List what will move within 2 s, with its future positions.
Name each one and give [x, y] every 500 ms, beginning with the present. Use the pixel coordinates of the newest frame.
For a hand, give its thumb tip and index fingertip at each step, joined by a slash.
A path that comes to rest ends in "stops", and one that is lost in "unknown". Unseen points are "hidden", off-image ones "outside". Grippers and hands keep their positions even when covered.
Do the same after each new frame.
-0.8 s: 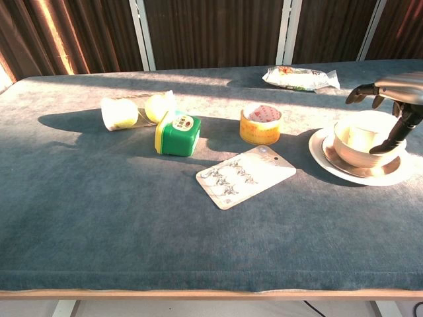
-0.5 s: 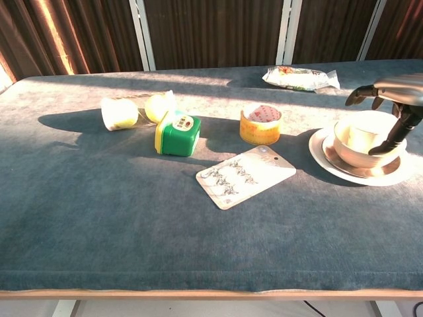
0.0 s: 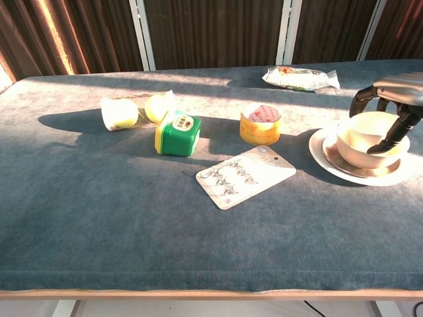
white paper cup with blue stripe: [371, 136] [373, 125] [367, 125] [335, 166] [337, 196]
five-fingered robot hand: [368, 151]/[352, 117] [365, 135]/[356, 103] [356, 132]/[351, 100] [332, 175]/[316, 138] [340, 209]/[313, 174]

